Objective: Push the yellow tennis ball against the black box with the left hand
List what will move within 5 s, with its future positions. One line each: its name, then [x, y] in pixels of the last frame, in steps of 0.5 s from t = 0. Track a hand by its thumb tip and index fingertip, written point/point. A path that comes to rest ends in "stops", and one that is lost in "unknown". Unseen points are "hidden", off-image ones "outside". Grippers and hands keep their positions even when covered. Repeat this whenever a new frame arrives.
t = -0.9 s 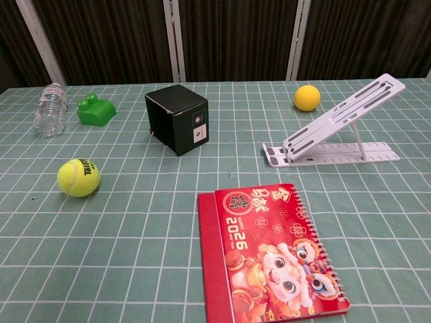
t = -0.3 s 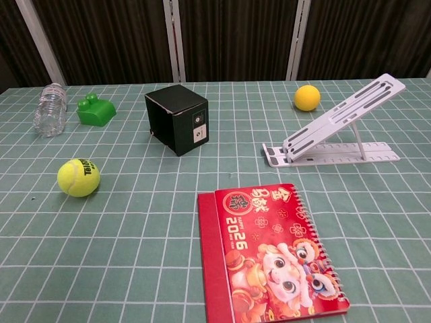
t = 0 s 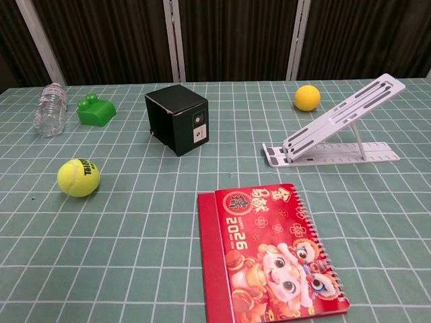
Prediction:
yellow tennis ball: [79, 178] [79, 178] [79, 178] [79, 178] [81, 176] [95, 168] [106, 159] [112, 152] [117, 150] [125, 147] [136, 142]
silver and black robot hand: outside outside [5, 226]/[0, 214] [32, 223]/[15, 215] [56, 216]/[35, 212] [69, 207]/[52, 202] [83, 194]/[66, 189] [86, 187]/[69, 182] [89, 184]/[73, 179] [98, 180]/[84, 175] [113, 175]/[103, 171]

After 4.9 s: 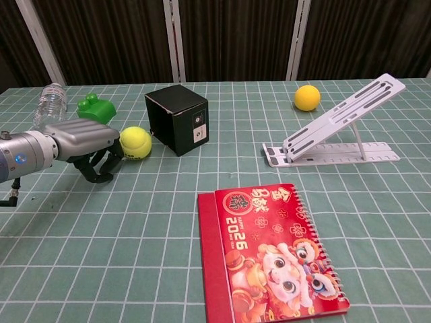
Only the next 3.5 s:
yellow tennis ball: [135, 143] [143, 138] [147, 137] [154, 133] [162, 128] [171, 125] [175, 124] [175, 124]
silver and black robot hand: [112, 176]/[102, 172] [120, 172]/[110, 168] [125, 170]/[114, 166] [135, 171]/[127, 166] [138, 167]/[131, 162] [140, 163]/[133, 159] [138, 167]/[141, 158] [133, 176]/[151, 158]

